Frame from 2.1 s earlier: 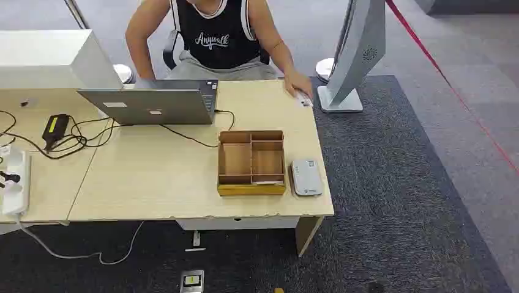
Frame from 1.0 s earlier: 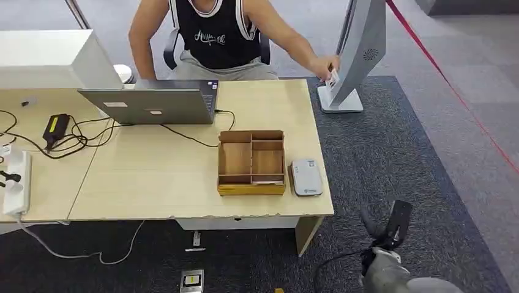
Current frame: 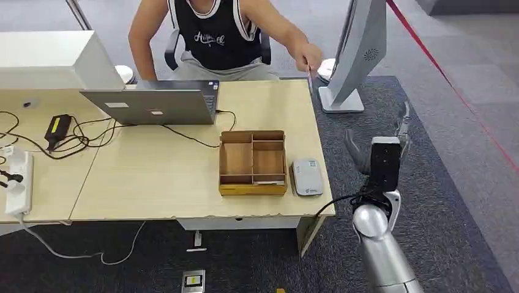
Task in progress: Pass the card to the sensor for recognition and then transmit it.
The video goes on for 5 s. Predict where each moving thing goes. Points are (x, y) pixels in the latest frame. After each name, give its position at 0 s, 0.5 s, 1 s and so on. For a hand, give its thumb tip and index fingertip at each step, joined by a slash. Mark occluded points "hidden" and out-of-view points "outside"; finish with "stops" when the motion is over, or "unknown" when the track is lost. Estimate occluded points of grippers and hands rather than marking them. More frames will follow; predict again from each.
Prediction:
white ID card: (310, 81) (308, 85) (301, 100) (302, 116) (306, 116) (309, 120) (314, 139) (318, 156) (316, 166) (311, 169) (306, 174)
robot hand: (349, 130)/(406, 103) (311, 118)/(356, 77) (304, 119)/(330, 75) (300, 123)/(320, 76) (302, 123)/(313, 95) (305, 127)/(309, 113) (311, 144)/(316, 130) (315, 160)/(322, 146) (314, 169)/(319, 157) (308, 174)/(313, 163) (304, 180)/(308, 169)
human hand: (306, 70)/(312, 71) (301, 70)/(307, 74) (290, 86)/(297, 91) (288, 104)/(295, 107) (287, 108)/(295, 110) (287, 113)/(296, 113) (289, 121)/(295, 120) (289, 127)/(295, 126) stops

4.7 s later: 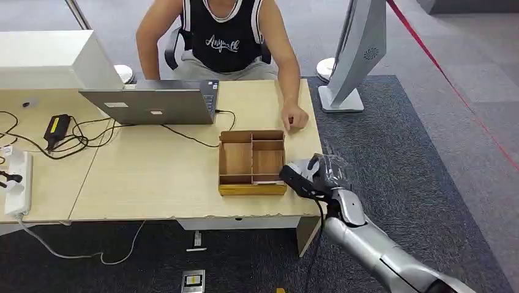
white ID card: (307, 172) (306, 176) (305, 179) (304, 176) (314, 150) (299, 123) (283, 111) (275, 104) (283, 104) (286, 102) hidden
robot hand: (304, 176)/(309, 166) (303, 182)/(308, 172) (302, 186)/(307, 176) (300, 183)/(306, 174) (310, 154)/(315, 142) (295, 129)/(298, 116) (280, 117)/(283, 104) (272, 110)/(275, 96) (280, 111)/(287, 91) (280, 112)/(292, 74) (269, 118)/(279, 78)
human hand: (287, 130)/(293, 126) (287, 130)/(293, 127) (287, 130)/(293, 128) (286, 130)/(292, 127) (286, 130)/(292, 129) (275, 110)/(287, 115) (267, 103)/(277, 108) (265, 101)/(271, 105) (275, 102)/(283, 106) (282, 98)/(290, 100) (289, 96)/(299, 102)

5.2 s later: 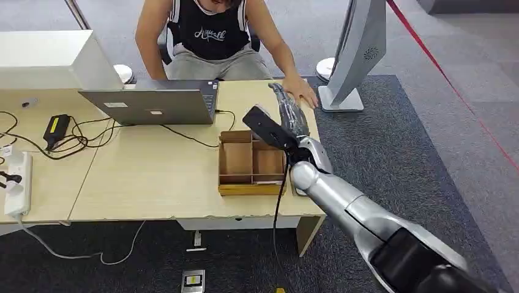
white ID card: hidden (289, 104) (291, 101) (293, 97) (295, 95) stops
thin pale card: (268, 183) hidden hidden hidden (268, 183) (268, 183) (268, 183) (268, 183) (267, 181) (267, 182) (269, 169)
robot hand: (261, 122)/(270, 84) (249, 160)/(250, 118) (239, 187)/(240, 139) (246, 196)/(247, 148) (261, 197)/(261, 152) (266, 197)/(266, 152) (265, 196)/(265, 155) (267, 190)/(265, 162) (267, 188)/(263, 177) (267, 189)/(266, 178) (270, 175)/(271, 161)

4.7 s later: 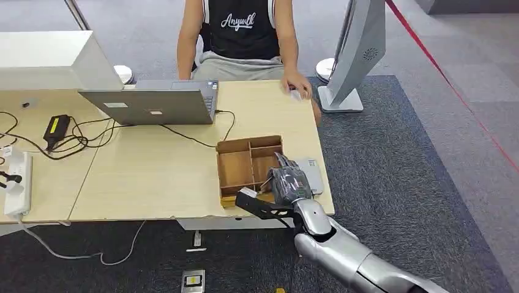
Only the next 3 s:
thin pale card: (267, 182) (271, 161) (276, 139) (272, 116) (260, 85) (257, 69) (262, 69)
robot hand: (267, 189)/(268, 176) (272, 166)/(273, 151) (277, 142)/(279, 125) (271, 119)/(272, 106) (259, 89)/(259, 76) (257, 73)/(257, 59) (259, 76)/(268, 51)
human hand: (288, 92)/(303, 96) (287, 92)/(303, 96) (286, 92)/(302, 96) (276, 89)/(290, 93) (262, 92)/(272, 95) (254, 87)/(264, 88) (258, 74)/(266, 74)

